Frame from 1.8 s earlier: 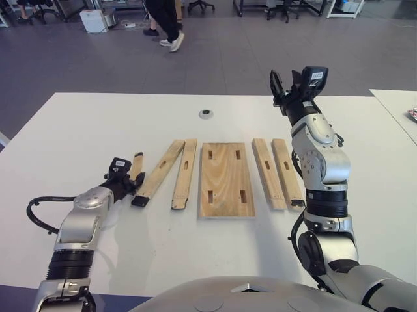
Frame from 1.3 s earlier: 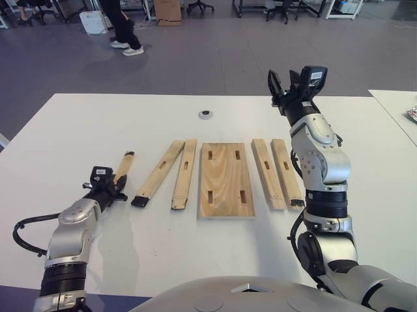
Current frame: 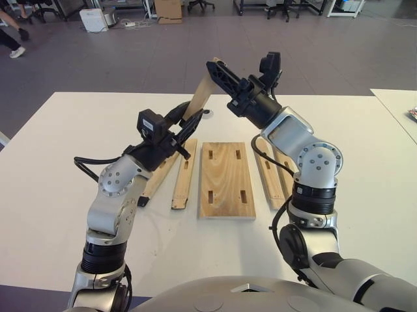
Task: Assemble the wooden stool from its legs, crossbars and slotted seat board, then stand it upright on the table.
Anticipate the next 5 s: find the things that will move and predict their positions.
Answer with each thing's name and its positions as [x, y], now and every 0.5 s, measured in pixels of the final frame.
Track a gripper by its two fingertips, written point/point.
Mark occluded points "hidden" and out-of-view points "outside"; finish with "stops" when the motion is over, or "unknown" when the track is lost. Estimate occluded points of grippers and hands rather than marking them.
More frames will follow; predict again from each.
short wooden crossbar: [201, 94] [234, 117] [268, 140] [274, 146] [275, 146] [271, 148] [266, 149] [266, 150] [265, 151] [278, 113] [264, 32]
plain wooden leg: [270, 174] [270, 174] [270, 174] [270, 174] [270, 173] [268, 173] [266, 173] [264, 174] [264, 174] [268, 136] [228, 65]
left gripper: [191, 101]/[203, 109] [155, 119]/[171, 121] [119, 136]/[139, 133] [112, 138]/[134, 135] [116, 133]/[137, 130] [119, 132]/[141, 130] [123, 132]/[144, 130] [124, 133]/[146, 131] [124, 137]/[146, 136] [122, 116]/[144, 118] [157, 33]/[168, 32]
right gripper: [207, 62]/[218, 60] [238, 90]/[249, 89] [269, 119]/[280, 118] [275, 127]/[286, 126] [275, 128]/[286, 128] [271, 131]/[282, 131] [265, 134]/[276, 134] [258, 155]/[273, 152] [259, 179]/[276, 172] [264, 147]/[281, 143] [237, 93]/[249, 85]

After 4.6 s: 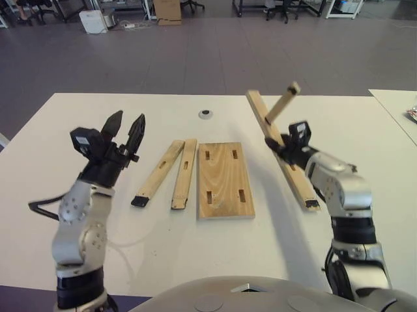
short wooden crossbar: [282, 103] [260, 14] [249, 41] [244, 52] [209, 86] [207, 137] [219, 162] [223, 167] [226, 170] [232, 176] [235, 178]
plain wooden leg: [269, 127] [218, 50] [198, 79] [190, 90] [170, 111] [167, 148] [175, 167] [181, 170] [184, 171] [190, 173] [195, 175]
left gripper: [122, 111]/[143, 114] [166, 13]/[175, 11] [176, 34]/[181, 35] [179, 51]/[185, 52] [165, 86]/[174, 94] [170, 126]/[176, 144] [182, 146]/[185, 166] [189, 151]/[190, 170] [193, 152]/[194, 172] [201, 158]/[202, 178] [206, 162]/[206, 181]
right gripper: [265, 138]/[281, 135] [229, 81]/[241, 73] [224, 118]/[232, 104] [220, 130]/[226, 115] [246, 120]/[253, 112] [269, 113]/[279, 107] [272, 109]/[283, 104] [271, 108]/[282, 102] [270, 109]/[282, 104] [264, 123]/[276, 116] [250, 134]/[263, 127]

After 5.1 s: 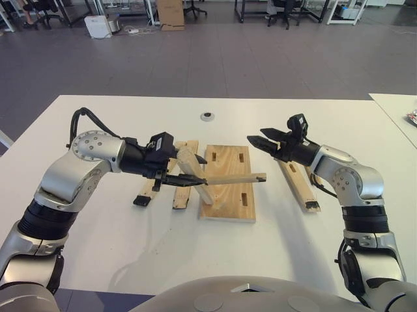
short wooden crossbar: [236, 179] [226, 182] stops
wooden leg with black taped end: [160, 172] [160, 172] [160, 172] [159, 172] [147, 142] [194, 90] [227, 59] [236, 61] [268, 100] [288, 150] [280, 173]
plain wooden leg: [195, 175] [184, 175] stops
left gripper: [207, 162]/[207, 181] [186, 179]/[191, 210] [145, 177]/[163, 181] [143, 183]/[157, 190] [129, 157]/[143, 162] [153, 128]/[163, 138] [170, 110]/[179, 124] [177, 111]/[187, 124] [127, 96]/[136, 101] [100, 106]/[113, 108] [101, 100]/[115, 101]
right gripper: [247, 136]/[260, 129] [247, 135]/[260, 127] [248, 136]/[261, 129] [247, 136]/[261, 129] [253, 119]/[267, 116] [271, 45]/[253, 46] [273, 1]/[243, 5] [251, 3]/[240, 9] [267, 70]/[267, 64] [279, 138]/[280, 122] [272, 164]/[271, 147]

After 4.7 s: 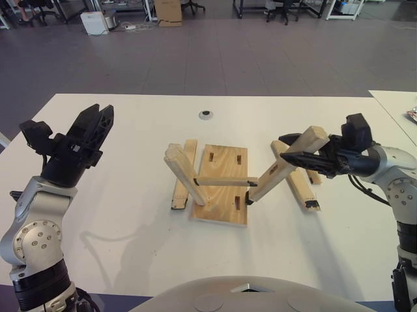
short wooden crossbar: [227, 182] [227, 182] [224, 180] [216, 175] [214, 174] [209, 174] [204, 174] [218, 155] [225, 147] stops
wooden leg with black taped end: [287, 165] [276, 176] [273, 173] [264, 172] [257, 166] [246, 164] [237, 157] [241, 137] [243, 128] stops
slotted wooden leg: [185, 174] [185, 174] [184, 174] [181, 175] [176, 176] [171, 177] [158, 181] [153, 182] stops
slotted wooden seat board: [222, 185] [222, 185] [220, 185] [212, 181] [208, 179] [203, 178] [193, 180] [198, 172] [200, 168] stops
plain wooden leg: [185, 175] [185, 175] [184, 174] [177, 172] [175, 174] [171, 177] [167, 184] [195, 171] [210, 164] [213, 162] [212, 162]
left gripper: [98, 104]/[112, 105] [102, 98]/[115, 100] [106, 100]/[118, 101] [125, 116]/[136, 117] [147, 127]/[158, 128] [144, 128]/[156, 129] [152, 129]/[164, 129] [156, 128]/[167, 129] [157, 129]/[169, 130] [158, 132]/[171, 133] [159, 143]/[175, 144]
right gripper: [280, 155]/[278, 138] [269, 167]/[268, 149] [266, 168]/[264, 150] [255, 173]/[253, 153] [250, 166]/[246, 148] [237, 166]/[233, 148] [227, 171]/[236, 150] [239, 136]/[250, 115] [239, 125]/[251, 101] [239, 112]/[255, 88] [270, 31]/[306, 19]

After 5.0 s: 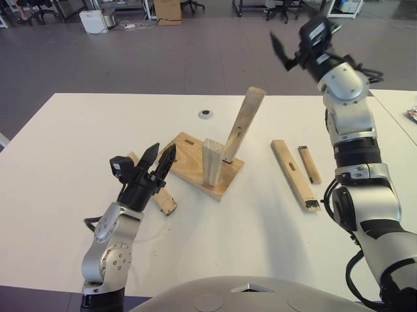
short wooden crossbar: [225, 145] [205, 174] [190, 197] [198, 197] [222, 197] [236, 193] [232, 190] [233, 190] [237, 193] [231, 213] [233, 218]
wooden leg with black taped end: [244, 125] [236, 154] [233, 188] [242, 189] [267, 190] [281, 187] [276, 184] [275, 184] [273, 187] [268, 193] [273, 194]
slotted wooden leg: [151, 183] [151, 183] [149, 183] [148, 184] [140, 186] [136, 187] stops
slotted wooden seat board: [201, 166] [192, 179] [193, 192] [200, 192] [218, 192] [228, 188] [226, 187] [226, 187] [207, 201] [207, 213] [214, 214]
plain wooden leg: [212, 162] [170, 183] [145, 196] [154, 194] [179, 192] [195, 187] [192, 185] [194, 184] [212, 186] [196, 224] [195, 234]
left gripper: [159, 143]/[175, 144] [141, 175]/[161, 174] [146, 180]/[164, 186] [163, 174]/[175, 192] [179, 188]/[191, 207] [181, 190]/[194, 207] [133, 170]/[159, 174] [143, 159]/[169, 167] [173, 150]/[203, 162] [143, 142]/[169, 153] [143, 157]/[162, 170]
right gripper: [270, 31]/[306, 19] [227, 116]/[237, 88] [224, 144]/[230, 115] [234, 139]/[246, 115] [249, 190]/[260, 169] [262, 210]/[276, 193] [284, 184]/[313, 169] [286, 164]/[319, 152] [276, 156]/[307, 146] [266, 128]/[295, 115] [270, 134]/[291, 117]

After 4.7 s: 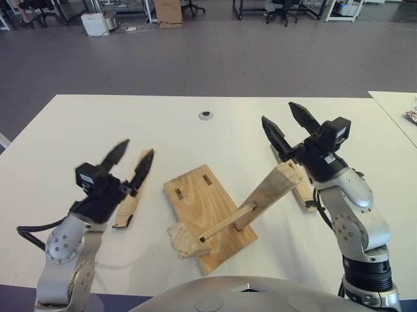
short wooden crossbar: [228, 222] [237, 216] [246, 210] [250, 207] [231, 193] [208, 177] [202, 171] [204, 171] [206, 171] [205, 172] [224, 173]
wooden leg with black taped end: [267, 196] [277, 193] [287, 190] [289, 189] [268, 176] [243, 165] [238, 162] [240, 161] [242, 161] [241, 162] [245, 153]
slotted wooden seat board: [208, 218] [217, 212] [226, 206] [229, 203] [217, 193] [205, 180] [203, 175] [205, 173] [206, 172] [205, 172] [200, 183]
plain wooden leg: [189, 240] [199, 230] [209, 219] [212, 214] [194, 199] [172, 176] [167, 168] [169, 167] [170, 166] [169, 168] [204, 187]
left gripper: [129, 139]/[153, 150] [152, 169]/[169, 184] [175, 199]/[184, 219] [200, 242]/[208, 268] [188, 223]/[201, 239] [173, 205]/[186, 220] [162, 171]/[178, 185] [158, 128]/[177, 137] [145, 91]/[166, 96] [94, 79]/[109, 76] [98, 84]/[115, 81]
right gripper: [263, 116]/[289, 102] [275, 146]/[293, 126] [288, 175]/[296, 150] [289, 234]/[286, 205] [247, 228]/[253, 202] [234, 211]/[244, 189] [232, 177]/[245, 159] [227, 130]/[243, 119] [225, 102]/[244, 95] [241, 144]/[257, 135] [247, 131]/[263, 125]

